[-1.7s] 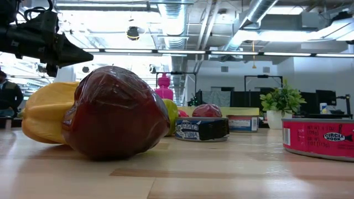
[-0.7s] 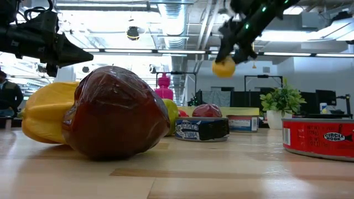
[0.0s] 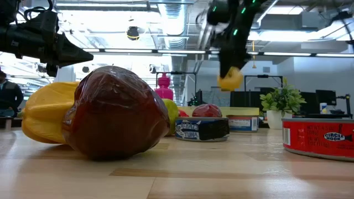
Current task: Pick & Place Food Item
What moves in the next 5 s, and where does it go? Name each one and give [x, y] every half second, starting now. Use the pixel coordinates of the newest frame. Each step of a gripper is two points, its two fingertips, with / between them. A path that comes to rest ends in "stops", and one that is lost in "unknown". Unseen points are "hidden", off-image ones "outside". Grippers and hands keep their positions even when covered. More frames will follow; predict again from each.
robot's right gripper: [222, 76]/[231, 78] outside/[327, 8] outside outside outside outside outside outside outside outside/[263, 22] [203, 51]/[224, 62]

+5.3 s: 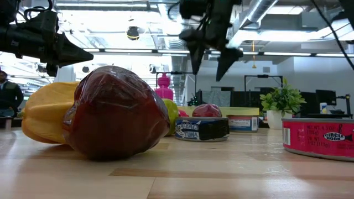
robot's right gripper: [196, 77]/[217, 83] [195, 100]/[217, 102] [191, 105]/[213, 106] [193, 114]/[214, 114] [198, 104]/[216, 106] outside/[219, 16] outside outside outside outside outside

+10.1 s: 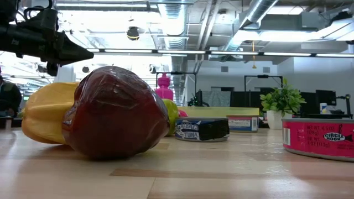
robot's right gripper: outside outside outside outside outside outside outside [196, 43]/[209, 55] [164, 91]/[178, 94] [157, 105]/[171, 103] [162, 111]/[175, 110]

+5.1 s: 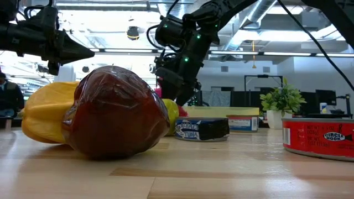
pinkish red toy fruit: [176, 118] [201, 118] stops
long orange-red toy food: hidden [168, 120] [167, 119] [164, 53] hidden hidden hidden hidden hidden hidden hidden
robot's right gripper: [162, 112]/[175, 111] [165, 121]/[177, 119] [169, 119]/[177, 118] [171, 25]/[178, 38] outside outside outside outside outside outside outside

